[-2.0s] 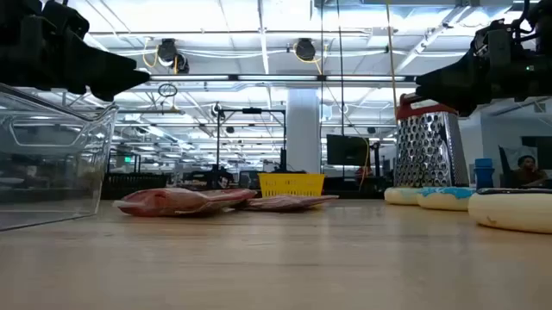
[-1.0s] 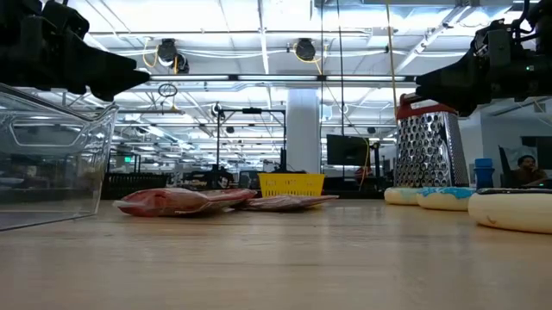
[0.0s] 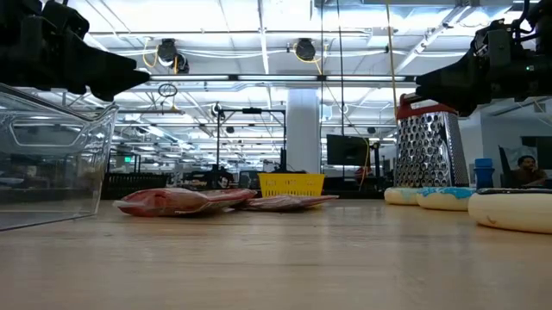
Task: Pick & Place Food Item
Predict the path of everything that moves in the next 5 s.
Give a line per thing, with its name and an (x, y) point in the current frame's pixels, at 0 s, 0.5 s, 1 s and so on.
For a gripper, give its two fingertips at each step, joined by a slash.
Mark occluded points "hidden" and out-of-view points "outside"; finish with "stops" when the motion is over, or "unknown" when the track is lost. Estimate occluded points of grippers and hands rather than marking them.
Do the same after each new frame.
robot's right gripper: (418, 95)/(417, 101) (418, 95)/(417, 101) (418, 95)/(417, 101) (418, 95)/(417, 101) (418, 91)/(417, 102) (417, 83)/(416, 100) (444, 1)/(427, 23) outside outside outside (530, 61)/(504, 96)

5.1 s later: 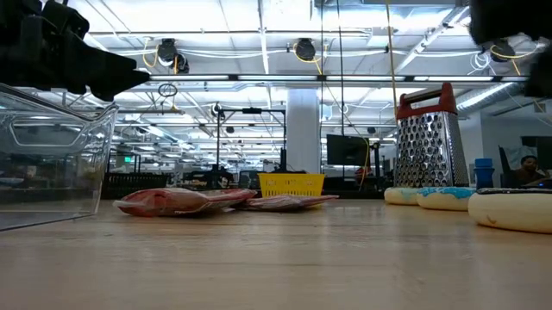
small white item: hidden hidden hidden hidden hidden hidden (508, 41) (383, 34) (330, 47) (298, 50) (289, 50)
robot's left gripper: (150, 76)/(138, 65) (150, 76)/(138, 65) (150, 76)/(138, 65) (150, 76)/(138, 65) (150, 76)/(138, 65) (150, 76)/(138, 65) (150, 75)/(138, 64) (149, 50)/(136, 31) (164, 77)/(162, 56) (242, 70)/(244, 62) (291, 65)/(297, 57)
robot's right gripper: outside outside outside outside outside outside (498, 13)/(485, 30) (368, 39)/(366, 46) (326, 45)/(324, 51) (290, 43)/(290, 48) (290, 45)/(290, 49)

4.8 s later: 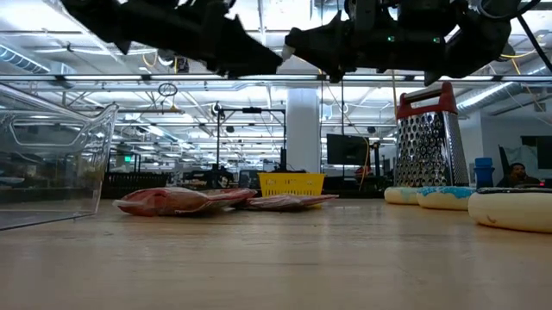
robot's left gripper: (276, 67)/(281, 60) (297, 58)/(305, 49) (295, 65)/(304, 55) (297, 64)/(305, 53) (299, 61)/(302, 56) (299, 59)/(300, 57) (238, 72)/(240, 72) (165, 114)/(168, 114) (123, 157)/(127, 157) (120, 168)/(124, 169) (113, 166)/(131, 170)
robot's right gripper: (290, 44)/(289, 48) (290, 48)/(290, 52) (290, 37)/(290, 42) (290, 41)/(290, 46) (290, 42)/(290, 47) (290, 45)/(290, 51) (307, 28)/(305, 41) (308, 35)/(307, 47) (308, 38)/(307, 50) stops

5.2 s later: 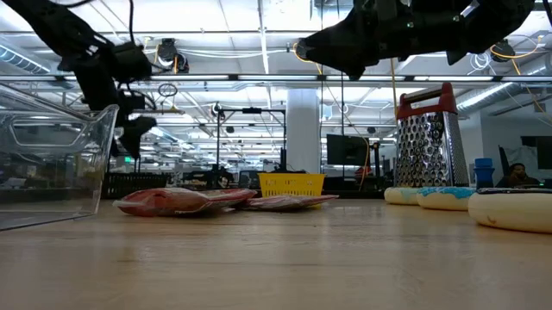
small blue bottle: (484, 183) (484, 183) (484, 183) (484, 183) (476, 184) (467, 183) (462, 181) (456, 179) (404, 133) (352, 87) (321, 66)
robot's left gripper: (118, 155)/(137, 158) (166, 99)/(178, 88) (188, 100)/(198, 88) (199, 111)/(209, 99) (199, 110)/(209, 98) (199, 110)/(209, 99) (199, 111)/(209, 99) (200, 109)/(211, 97) (231, 77)/(235, 58) (295, 82)/(296, 66) (315, 85)/(317, 72)
robot's right gripper: (309, 43)/(308, 54) (374, 59)/(371, 68) (472, 127)/(461, 133) (511, 162)/(499, 164) (494, 198)/(485, 199) (471, 187)/(463, 188) (462, 184)/(457, 185) (450, 176)/(448, 176) (368, 74)/(367, 77) (338, 69)/(337, 71) (313, 62)/(313, 65)

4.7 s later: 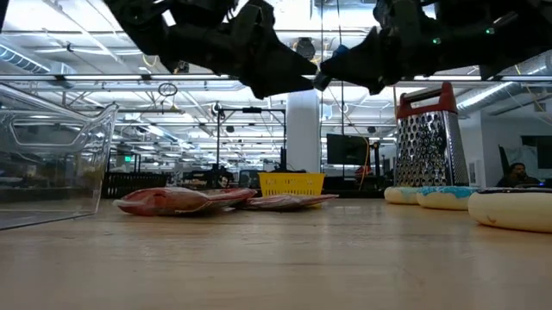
small blue bottle: (331, 68) (315, 64) (298, 61) (294, 60) (279, 59) (230, 67) (189, 76) hidden hidden hidden hidden
robot's left gripper: (312, 83)/(313, 69) (315, 86)/(317, 73) (315, 85)/(316, 79) (314, 83)/(315, 81) (301, 71)/(302, 68) (249, 69)/(249, 66) (175, 104)/(179, 103) (137, 140)/(141, 140) (135, 156)/(140, 156) (133, 156)/(141, 157) (172, 108)/(176, 104)
robot's right gripper: (324, 70)/(324, 72) (302, 59)/(302, 61) (297, 62)/(297, 64) (297, 64)/(298, 68) (317, 34)/(316, 50) (328, 47)/(327, 61) (327, 52)/(327, 65) (327, 52)/(327, 65) (327, 52)/(327, 65) (327, 52)/(327, 65) (340, 15)/(334, 41)

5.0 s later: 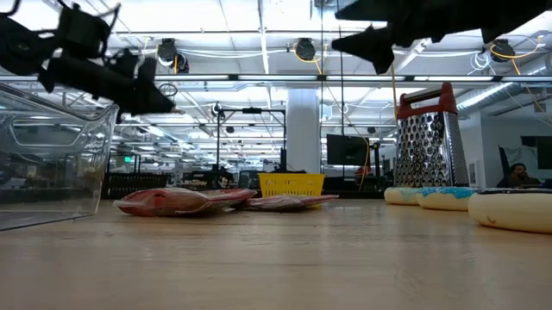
small gray bottle: hidden hidden hidden hidden hidden hidden hidden hidden (437, 96) (328, 88) (294, 74)
robot's left gripper: (172, 108)/(176, 104) (187, 66)/(188, 52) (190, 67)/(190, 49) (189, 75)/(190, 58) (189, 78)/(190, 61) (189, 78)/(190, 61) (189, 78)/(190, 62) (189, 79)/(190, 62) (189, 78)/(190, 62) (193, 74)/(193, 57) (241, 77)/(239, 61)
robot's right gripper: (340, 15)/(334, 41) outside/(361, 14) outside outside outside outside outside outside (395, 95)/(395, 105) (326, 96)/(326, 100) (287, 86)/(288, 87)

